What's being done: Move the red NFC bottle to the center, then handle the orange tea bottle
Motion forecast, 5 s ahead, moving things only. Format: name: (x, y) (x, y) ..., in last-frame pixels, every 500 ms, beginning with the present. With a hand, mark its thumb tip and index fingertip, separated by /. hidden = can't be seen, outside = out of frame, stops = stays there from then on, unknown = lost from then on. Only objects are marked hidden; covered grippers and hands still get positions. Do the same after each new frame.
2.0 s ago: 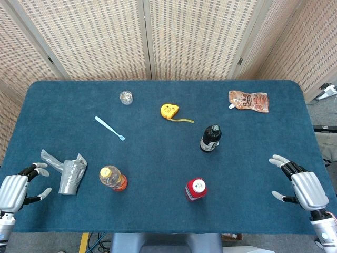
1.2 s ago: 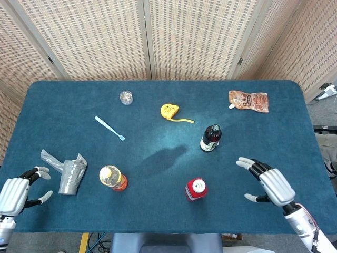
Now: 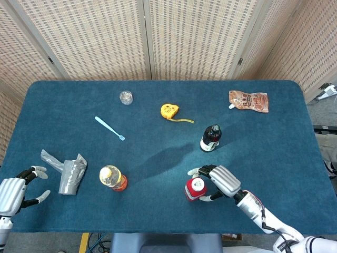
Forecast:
red NFC bottle: (195, 189) (190, 179) (180, 165) (175, 159) (172, 160) stops
left robot hand: (50, 191)/(47, 178) (48, 191)/(46, 177) (48, 191)/(46, 177) (47, 191)/(44, 177) (46, 190)/(43, 176) (46, 190)/(43, 178) (46, 190)/(42, 178) (47, 190)/(44, 178) (48, 190)/(45, 177) (57, 188)/(55, 172) (73, 191)/(72, 160)
right robot hand: (200, 198)/(189, 173) (194, 188)/(186, 167) (184, 174)/(178, 153) (178, 167)/(172, 147) (175, 168)/(168, 148) (174, 170)/(168, 147) (176, 172)/(166, 139) (184, 176)/(171, 140) (217, 180)/(203, 146) (245, 195)/(235, 162) (259, 200)/(252, 167)

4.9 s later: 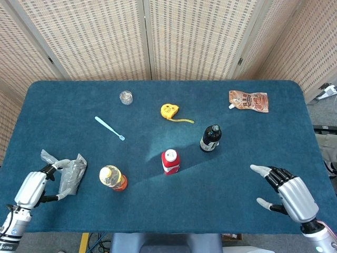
orange tea bottle: (113, 178) (113, 178) (113, 178) (113, 178) (114, 178) (117, 180) (116, 182) (116, 184) stops
left robot hand: (70, 190)/(70, 162) (84, 195)/(82, 153) (101, 191)/(101, 151) (111, 190)/(112, 154) (116, 188)/(119, 166) (119, 189)/(121, 168) (119, 192)/(121, 170) (119, 194)/(121, 173) (119, 194)/(121, 172) (118, 194)/(120, 165) (111, 194)/(110, 154)
right robot hand: (258, 199)/(251, 167) (263, 201)/(258, 169) (265, 202)/(261, 169) stops

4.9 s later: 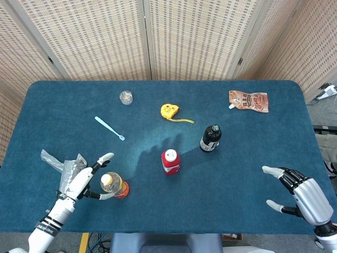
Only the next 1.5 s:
left robot hand: (114, 194)/(113, 154) (99, 195)/(96, 154) (75, 191)/(69, 151) (54, 190)/(48, 153)
right robot hand: (267, 201)/(263, 168) (267, 200)/(264, 167) (272, 193)/(269, 160) (282, 190)/(281, 156)

